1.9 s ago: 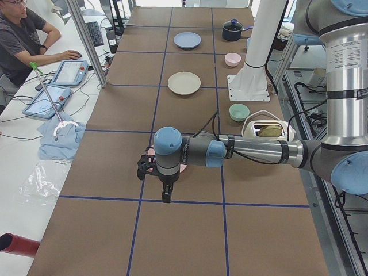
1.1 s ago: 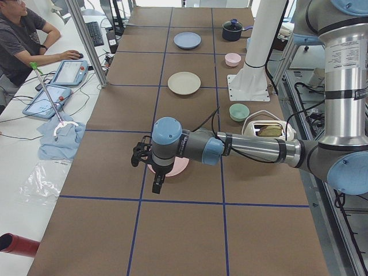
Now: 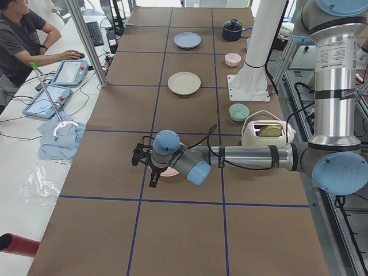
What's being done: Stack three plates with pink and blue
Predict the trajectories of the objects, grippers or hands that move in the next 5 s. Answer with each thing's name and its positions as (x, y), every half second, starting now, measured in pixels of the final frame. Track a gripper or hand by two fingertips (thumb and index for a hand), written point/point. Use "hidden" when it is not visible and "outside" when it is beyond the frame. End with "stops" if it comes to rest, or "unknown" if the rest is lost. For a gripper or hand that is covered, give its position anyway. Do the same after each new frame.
pink plate: (168, 159) (168, 158) (168, 156) (168, 155) (169, 150) (164, 131) (157, 107) (150, 83) (156, 73) (168, 75) (177, 79)
robot's left gripper: (153, 183)/(159, 165) (162, 181)/(163, 163) (164, 180)/(165, 164) (164, 174)/(164, 171) (165, 170)/(165, 169) (166, 154)/(166, 153) (151, 124)/(151, 124) (154, 98)/(154, 98) (163, 85)/(163, 84) (175, 85)/(174, 85) (187, 91)/(187, 91)

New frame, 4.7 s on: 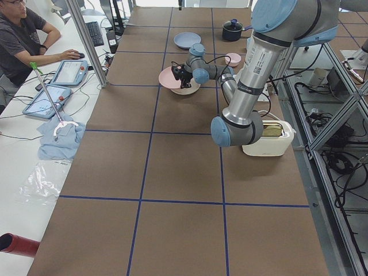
pink plate: (174, 78) (179, 80) (184, 83) (184, 83) (184, 83) (184, 83) (184, 83) (184, 83) (184, 83) (184, 83) hidden
blue plate: (187, 40) (187, 40) (187, 40) (187, 40) (187, 40) (187, 40) (188, 40) (190, 40) (191, 40) (184, 39) (185, 52)
hand on the right: (74, 52)/(81, 53) (74, 52)/(81, 53) (74, 52)/(81, 53) (74, 52)/(81, 53) (74, 52)/(81, 53) (74, 52)/(81, 53) (73, 51)/(79, 53) (68, 47)/(76, 49) (63, 44)/(72, 46) (55, 28)/(62, 31) (52, 24)/(58, 29)
robot's left gripper: (182, 88)/(181, 88) (188, 91)/(188, 90) (189, 90)/(189, 89) (190, 90)/(186, 81) (184, 83)/(181, 71) (180, 82)/(177, 70) (180, 81)/(177, 69) (180, 81)/(177, 68) (178, 87)/(176, 75) (166, 105)/(168, 93) (160, 115)/(164, 103)
robot's right gripper: (180, 11)/(180, 6) (180, 11)/(181, 7) (180, 11)/(181, 7) (180, 12)/(181, 7) (183, 21)/(182, 15) (186, 31)/(186, 26) (189, 36)/(188, 32) (190, 35)/(189, 34) (191, 32)/(191, 32) (186, 32)/(186, 32) (182, 47)/(183, 47)

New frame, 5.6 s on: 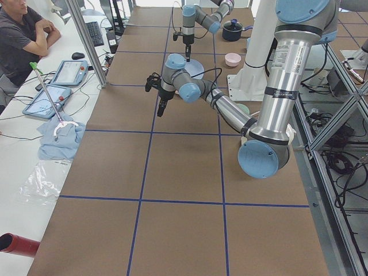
blue plate: (188, 70) (186, 73) (185, 76) (184, 80) stops
robot's left gripper: (159, 116)/(163, 104) (159, 117)/(163, 105) (159, 117)/(163, 105) (159, 117)/(163, 105) (158, 118)/(163, 106) (149, 141)/(158, 128) (142, 164)/(152, 149) (140, 182)/(150, 166) (147, 199)/(155, 181) (153, 208)/(160, 188) (160, 204)/(166, 184)
robot's right gripper: (188, 62)/(188, 62) (187, 67)/(187, 67) (186, 68)/(186, 68) (184, 68)/(185, 65) (180, 54)/(181, 48) (174, 31)/(172, 25) (174, 16)/(173, 10) (171, 12)/(171, 6) (176, 11)/(176, 6) (180, 10)/(181, 6) (184, 10)/(185, 6)

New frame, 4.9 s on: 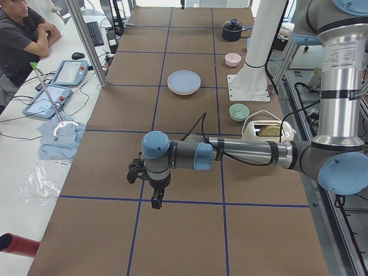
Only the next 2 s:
robot's right gripper: (183, 10)/(183, 6) (184, 8)/(185, 4) (184, 2)/outside stops

